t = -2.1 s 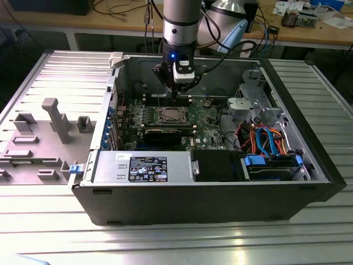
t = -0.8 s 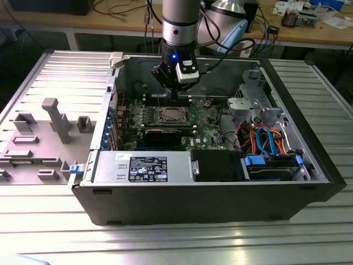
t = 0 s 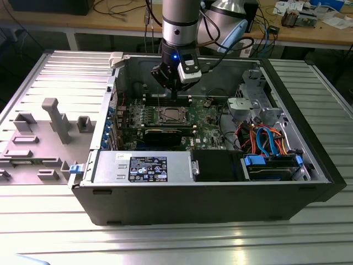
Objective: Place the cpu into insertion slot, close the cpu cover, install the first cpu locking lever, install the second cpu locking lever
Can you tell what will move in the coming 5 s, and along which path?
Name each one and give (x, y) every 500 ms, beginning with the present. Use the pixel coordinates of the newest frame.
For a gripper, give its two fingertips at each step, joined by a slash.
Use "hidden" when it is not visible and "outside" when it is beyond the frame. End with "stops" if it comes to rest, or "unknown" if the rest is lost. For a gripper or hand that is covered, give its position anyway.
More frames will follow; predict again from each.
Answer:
gripper: (174, 99)/(174, 99) (174, 99)/(173, 99) (171, 99)/(171, 99) (171, 99)/(170, 99) (168, 99)/(168, 99) (165, 99)/(165, 99) (164, 100)/(164, 100) (162, 100)/(162, 100) (157, 100)/(157, 100) (154, 99)/(154, 99) (153, 99)/(152, 99)

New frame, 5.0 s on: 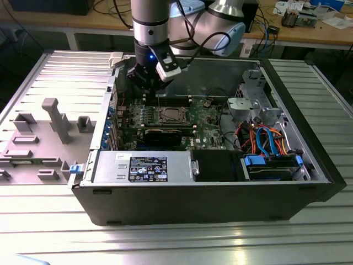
metal cpu locking lever: (158, 98) (158, 98) (158, 98) (158, 98) (159, 98) (161, 99) (167, 101) stops
gripper: (153, 99)/(152, 99) (152, 99)/(152, 99) (152, 96)/(152, 96) (152, 95)/(152, 95) (153, 95)/(153, 95) (157, 95)/(157, 95) (160, 95)/(160, 95) stops

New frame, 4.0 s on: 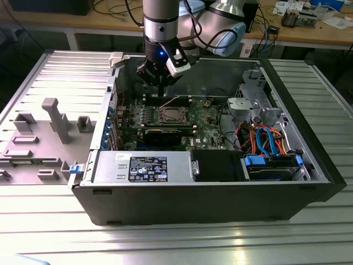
gripper: (161, 95)/(161, 95) (161, 95)/(161, 95) (161, 95)/(161, 95) (162, 94)/(162, 94) (165, 96)/(165, 96) (166, 97)/(166, 97) (167, 98)/(167, 98) (169, 99)/(168, 99) stops

